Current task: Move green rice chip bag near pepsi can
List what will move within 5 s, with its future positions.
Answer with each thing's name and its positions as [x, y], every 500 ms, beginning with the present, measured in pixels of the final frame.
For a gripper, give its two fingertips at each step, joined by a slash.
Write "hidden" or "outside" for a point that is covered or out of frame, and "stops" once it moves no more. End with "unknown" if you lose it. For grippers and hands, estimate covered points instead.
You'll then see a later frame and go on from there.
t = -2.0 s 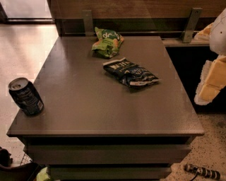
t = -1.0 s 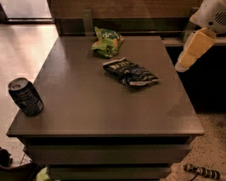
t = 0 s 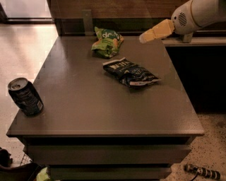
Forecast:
robot gripper: [141, 40]/[177, 18] [135, 40]/[177, 26] [126, 37]/[168, 29] [114, 33]/[153, 30] [100, 30]/[138, 33] [98, 37]/[132, 40] [95, 43]/[127, 47] [102, 43]/[121, 45] [107, 43]/[113, 44] stops

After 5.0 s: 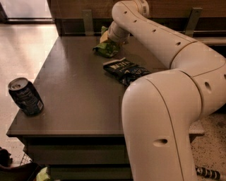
green rice chip bag: [109, 42] [109, 42] [109, 42] [109, 42] [109, 42] [110, 43] [111, 43] [113, 39] [118, 31] [121, 31] [119, 37]
robot gripper: [107, 43]/[113, 44] [107, 43]/[113, 44] [107, 43]/[113, 44] [107, 43]/[113, 44] [107, 43]/[113, 44] [107, 43]/[113, 44] [108, 43]/[114, 45] [109, 40]/[116, 41] [113, 33]/[119, 34] [115, 33]/[122, 34] [113, 40]/[120, 40]

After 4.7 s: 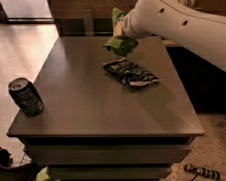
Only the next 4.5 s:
green rice chip bag: [123, 33] [117, 39] [108, 49] [97, 61] [89, 73] [84, 80] [80, 84] [78, 85] stops
robot gripper: [117, 35]/[124, 36] [111, 42]/[118, 42] [101, 54]/[109, 53] [91, 67]/[98, 66] [84, 82]/[91, 79] [81, 90]/[87, 87] [78, 94]/[84, 90] [76, 95]/[83, 92] [75, 96]/[85, 90] [74, 97]/[88, 89]

